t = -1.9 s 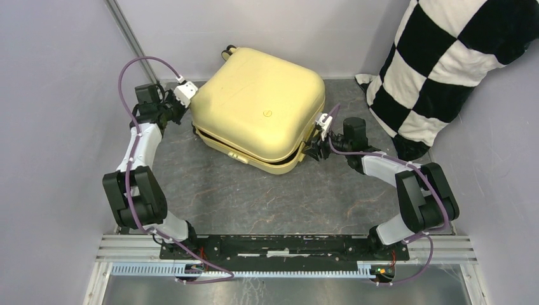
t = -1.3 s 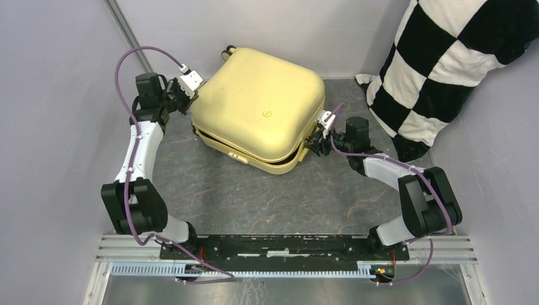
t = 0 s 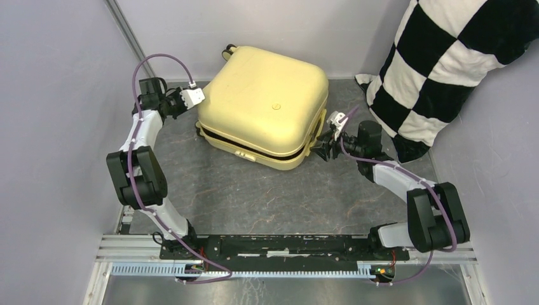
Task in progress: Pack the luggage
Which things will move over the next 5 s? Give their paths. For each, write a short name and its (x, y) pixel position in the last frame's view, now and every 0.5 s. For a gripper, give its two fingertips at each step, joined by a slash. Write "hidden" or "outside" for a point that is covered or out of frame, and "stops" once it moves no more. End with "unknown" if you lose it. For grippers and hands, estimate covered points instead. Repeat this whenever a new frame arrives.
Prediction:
robot's left gripper: (188, 100)/(190, 105) (190, 102)/(193, 106) (190, 106)/(193, 111) (190, 107)/(193, 111) (191, 107)/(193, 112) (190, 107)/(193, 112) (190, 107)/(193, 111) (190, 109)/(194, 113) (191, 112)/(195, 116) (187, 122)/(191, 126) (192, 143)/(192, 143)
robot's right gripper: (311, 148)/(317, 138) (318, 140)/(325, 132) (321, 137)/(327, 129) (318, 128)/(322, 122) (317, 128)/(321, 121) (317, 129)/(321, 123) (319, 127)/(319, 127) (315, 144)/(315, 144) (303, 162)/(303, 162) (303, 153)/(303, 153) (316, 131)/(316, 131)

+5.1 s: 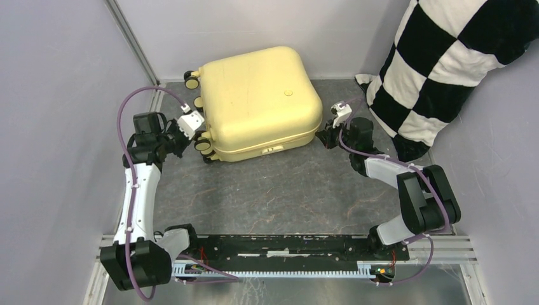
robot's left gripper: (191, 138)/(191, 138) (192, 137)/(203, 157) (208, 139)/(214, 153) (206, 131)/(211, 142) (207, 131)/(212, 142) (206, 130)/(211, 141) (207, 130)/(212, 141) (207, 131)/(212, 142) (210, 134)/(216, 144) (212, 132)/(218, 143) (210, 129)/(218, 140)
robot's right gripper: (316, 133)/(317, 133) (317, 143)/(326, 138) (327, 141)/(340, 136) (320, 138)/(331, 131) (315, 131)/(322, 125) (315, 135)/(323, 129) (316, 133)/(321, 129) (318, 130)/(318, 130) (321, 134)/(321, 134) (321, 133)/(321, 133) (315, 148)/(315, 148)

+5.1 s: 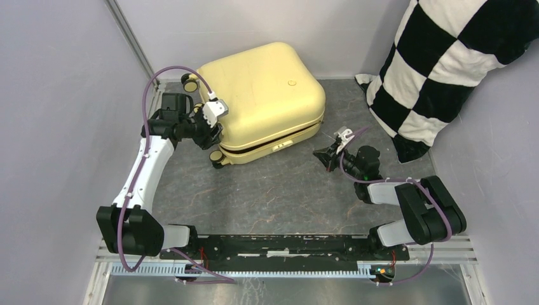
robot's left gripper: (211, 128)/(219, 139) (213, 128)/(221, 139) (213, 129)/(221, 140) (213, 129)/(221, 140) (213, 129)/(221, 139) (213, 128)/(221, 139) (213, 128)/(221, 139) (213, 129)/(221, 139) (212, 131)/(220, 141) (213, 138)/(221, 148) (217, 143)/(226, 153)
robot's right gripper: (313, 151)/(313, 151) (324, 134)/(334, 129) (317, 124)/(325, 118) (316, 124)/(322, 120) (316, 129)/(323, 123) (315, 124)/(320, 121) (316, 122)/(316, 122) (316, 126)/(316, 126) (304, 135)/(304, 135) (287, 145)/(287, 145) (256, 162)/(256, 162)

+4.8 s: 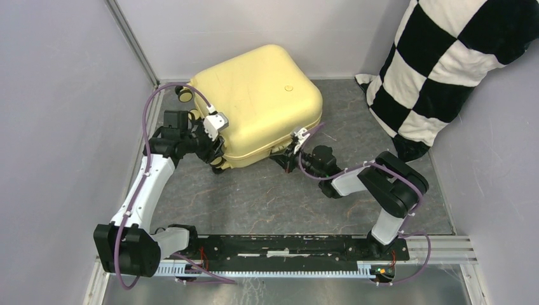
robot's left gripper: (216, 142)/(224, 152) (222, 146)/(231, 155) (210, 117)/(227, 134) (181, 104)/(199, 116) (178, 91)/(196, 106) (180, 91)/(194, 104) (183, 104)/(192, 113) (185, 129)/(195, 136) (188, 133)/(198, 139) stops
robot's right gripper: (270, 156)/(270, 156) (237, 174)/(237, 174) (288, 165)/(296, 160) (295, 164)/(304, 161) (293, 169)/(300, 166) (288, 166)/(294, 164) (289, 144)/(294, 143) (302, 116)/(310, 116) (313, 157)/(329, 152) (295, 153)/(305, 143) (315, 151)/(331, 147)

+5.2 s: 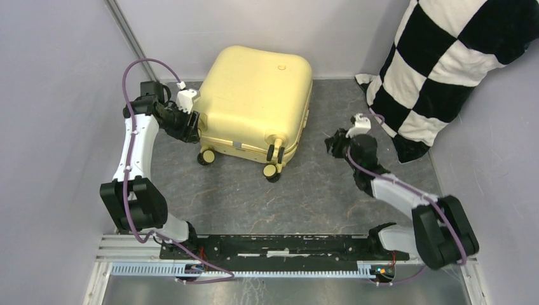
yellow hard-shell suitcase: (253, 108) (253, 108) (253, 107) (253, 107) (253, 108) (261, 110) (269, 114) (272, 115) (273, 115) (268, 116) (259, 115)
robot's left gripper: (189, 134)/(200, 139) (189, 134)/(200, 140) (189, 133)/(200, 139) (189, 133)/(200, 139) (189, 135)/(200, 140) (199, 138)/(211, 142) (204, 136)/(216, 138) (204, 135)/(216, 138) (203, 134)/(215, 137) (200, 138)/(211, 141) (195, 145)/(207, 148)
robot's right gripper: (326, 139)/(335, 140) (302, 154)/(320, 147) (290, 154)/(300, 144) (291, 152)/(293, 150) (297, 149)/(297, 149) (303, 156)/(303, 156) (308, 164)/(308, 164) (302, 174)/(302, 174) (285, 176)/(286, 175) (318, 167)/(330, 165) (307, 115)/(316, 115)

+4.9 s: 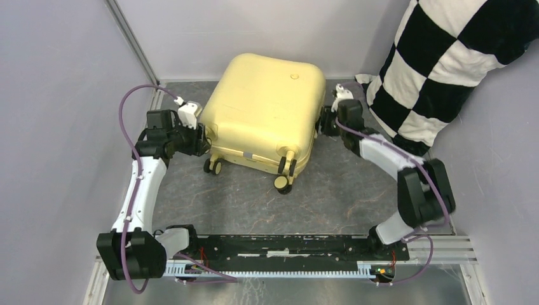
yellow hard-shell suitcase: (263, 116) (240, 110) (249, 110) (251, 106) (249, 105) (247, 105) (250, 104) (250, 104) (250, 104) (253, 105) (258, 107)
robot's left gripper: (198, 142)/(209, 145) (190, 153)/(203, 156) (205, 152)/(217, 154) (209, 149)/(222, 150) (207, 151)/(221, 151) (210, 152)/(223, 152) (216, 154)/(228, 153) (216, 154)/(228, 153) (215, 153)/(228, 152) (217, 153)/(229, 151) (222, 153)/(233, 150)
robot's right gripper: (314, 125)/(324, 125) (297, 112)/(313, 110) (318, 168)/(332, 165) (303, 143)/(311, 141) (312, 140)/(324, 139) (307, 148)/(316, 142) (302, 142)/(310, 137) (302, 139)/(308, 136) (302, 137)/(302, 137) (304, 140)/(304, 140) (299, 148)/(299, 148)

